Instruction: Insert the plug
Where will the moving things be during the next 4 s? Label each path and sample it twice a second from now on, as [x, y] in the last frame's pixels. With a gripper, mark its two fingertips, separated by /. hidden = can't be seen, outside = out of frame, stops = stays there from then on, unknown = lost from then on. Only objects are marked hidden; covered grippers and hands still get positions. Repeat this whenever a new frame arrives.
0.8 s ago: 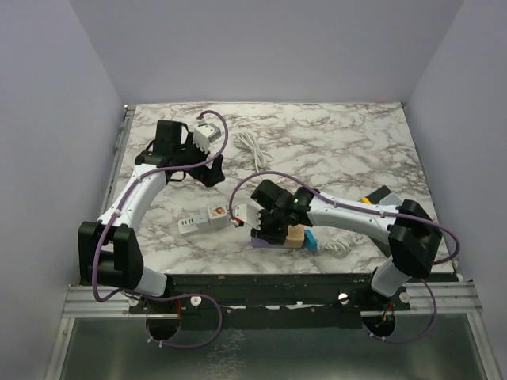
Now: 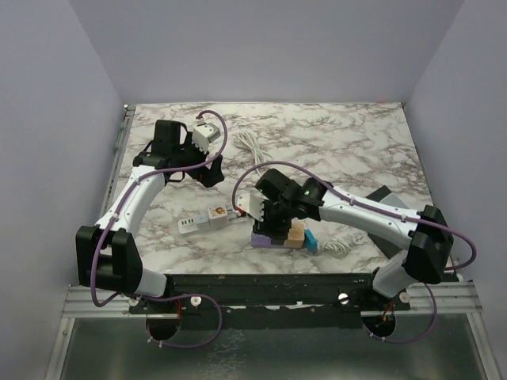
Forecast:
robot's left gripper: [205, 162]/[223, 177] [205, 162]/[223, 177] [205, 162]/[223, 177] [204, 160]/[222, 176] [201, 153]/[220, 167] [187, 163]/[210, 172] [181, 172]/[204, 179] [172, 178]/[197, 181] [166, 177]/[192, 177]
robot's right gripper: [271, 237]/[271, 222] [276, 238]/[276, 229] [276, 236]/[276, 236] [276, 236]/[276, 236] [267, 226]/[274, 197] [332, 176]/[358, 172] [347, 179]/[373, 181] [355, 176]/[380, 181] [356, 172]/[382, 177]

